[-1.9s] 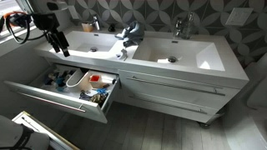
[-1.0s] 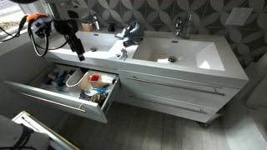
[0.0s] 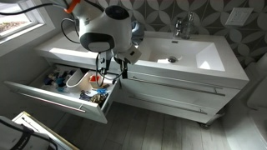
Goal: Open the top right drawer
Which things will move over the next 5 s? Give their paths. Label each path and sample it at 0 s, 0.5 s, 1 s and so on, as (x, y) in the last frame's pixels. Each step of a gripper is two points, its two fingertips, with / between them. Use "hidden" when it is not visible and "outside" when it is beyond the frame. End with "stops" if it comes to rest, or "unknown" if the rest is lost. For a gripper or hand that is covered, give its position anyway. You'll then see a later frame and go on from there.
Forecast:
gripper: (125, 77)/(124, 65) (128, 80)/(127, 68) (131, 84)/(130, 71) (142, 94)/(142, 81) (146, 97)/(146, 85) (146, 97)/(147, 85) (147, 97)/(147, 84) (147, 98)/(148, 85) (149, 97)/(150, 84) (147, 92)/(148, 80) (146, 94)/(148, 82)

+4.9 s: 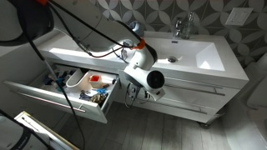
gripper: (146, 94)/(148, 81) (147, 94)/(148, 82) (148, 88)/(148, 82) (148, 85)/(148, 82) (148, 86)/(148, 84) stops

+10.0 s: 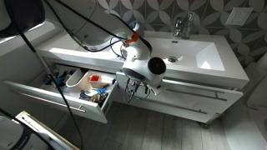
gripper: (147, 89)/(147, 87) (147, 89)/(147, 87) (147, 89)/(147, 87) (147, 89)/(147, 87) (147, 89)/(147, 87) (145, 95)/(147, 87) (145, 99)/(147, 87) stops

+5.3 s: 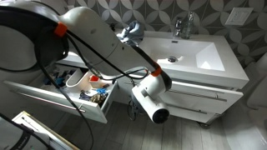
white drawer with metal bar handle: (176, 92) (176, 92) (176, 92) (176, 93) (175, 100) (173, 111) (171, 115) stops
gripper: (145, 98)/(146, 86) (144, 97)/(146, 86) (144, 97)/(146, 86) (144, 96)/(145, 86) (140, 107)/(141, 97) (134, 125)/(136, 117) (131, 133)/(133, 126) (132, 133)/(133, 126) (133, 133)/(133, 127) (134, 134)/(133, 128) (134, 148)/(132, 142)

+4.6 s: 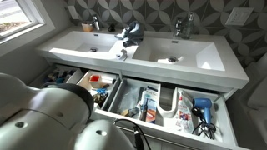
gripper: (134, 134)/(133, 128) outside outside outside outside outside outside outside/(141, 143) (163, 146)/(145, 129) (170, 135)/(149, 120) (160, 112)/(137, 101)

